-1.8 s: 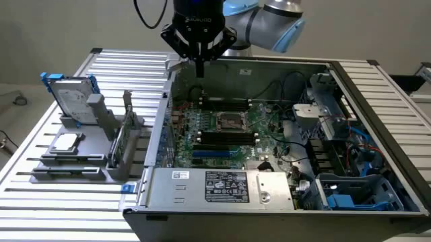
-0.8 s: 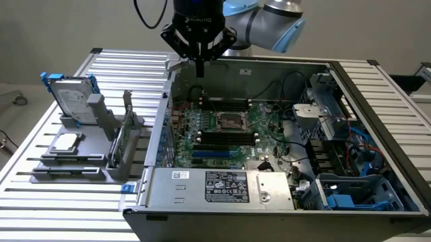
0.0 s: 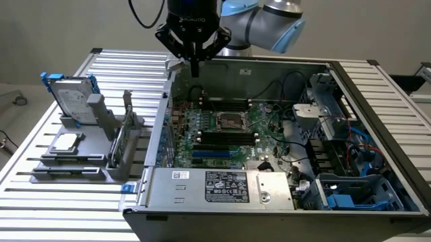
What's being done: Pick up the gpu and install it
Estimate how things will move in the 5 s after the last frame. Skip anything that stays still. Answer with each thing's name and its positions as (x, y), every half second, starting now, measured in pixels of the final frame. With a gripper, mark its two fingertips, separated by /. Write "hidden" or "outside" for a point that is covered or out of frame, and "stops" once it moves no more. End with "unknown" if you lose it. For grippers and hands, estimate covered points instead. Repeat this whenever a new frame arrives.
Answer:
gripper: (194, 74)/(194, 74) (183, 74)/(182, 74) (171, 74)/(171, 74) (159, 74)/(159, 74) (147, 74)/(147, 74) (135, 73)/(135, 73) (123, 73)/(123, 73) (111, 73)/(111, 73) (105, 73)/(105, 73) stops

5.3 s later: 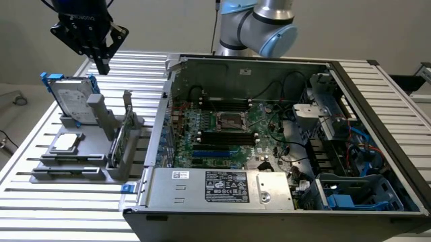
gripper: (105, 73)/(105, 73) (109, 73)/(101, 72) (112, 76)/(99, 74) (112, 83)/(99, 81) (111, 91)/(98, 89) (111, 97)/(98, 95) (113, 100)/(100, 99) (116, 103)/(102, 103) (118, 107)/(105, 106) (119, 110)/(106, 110) (120, 113)/(107, 113)

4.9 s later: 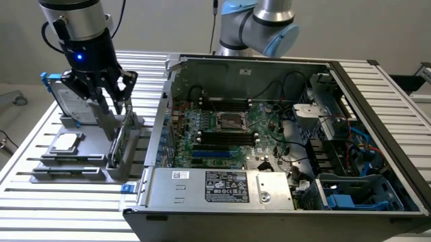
gripper: (120, 112)/(107, 112) (121, 115)/(108, 115) (122, 119)/(109, 119) (122, 122)/(110, 122) (123, 126)/(111, 126) (125, 130)/(113, 130) (126, 134)/(114, 134) stops

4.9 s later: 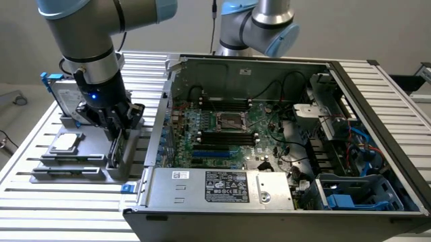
graphics card: (122, 137) (122, 137) (122, 138) (122, 138) (122, 138) (121, 138) (120, 137) (119, 136) (116, 130) (113, 123) (111, 116)
gripper: (127, 136)/(116, 136) (127, 136)/(116, 135) (126, 135)/(117, 135) (125, 135)/(118, 135) (125, 135)/(117, 135) (125, 135)/(117, 135) (124, 133)/(116, 133) (122, 130)/(115, 129) (120, 124)/(112, 123) (117, 117)/(109, 116) (114, 109)/(106, 109)

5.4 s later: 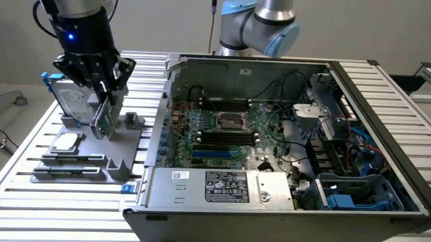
graphics card: (110, 110) (115, 102) (123, 94) (132, 84) (141, 76) (154, 75) (167, 76) (180, 79) (194, 83) (207, 87) (221, 91)
gripper: (113, 103)/(105, 102) (118, 94)/(109, 94) (127, 85)/(118, 85) (136, 75)/(126, 75) (146, 66)/(136, 65) (159, 63)/(149, 62) (172, 64)/(162, 63) (186, 69)/(176, 68) (198, 73)/(189, 72) (211, 77)/(202, 76) (222, 81)/(214, 80)

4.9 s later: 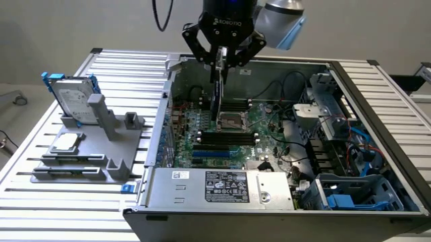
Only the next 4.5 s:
graphics card: (218, 89) (230, 92) (238, 94) (242, 95) stops
gripper: (220, 80)/(211, 79) (232, 83)/(223, 82) (240, 84)/(232, 83) (244, 86)/(236, 85) stops

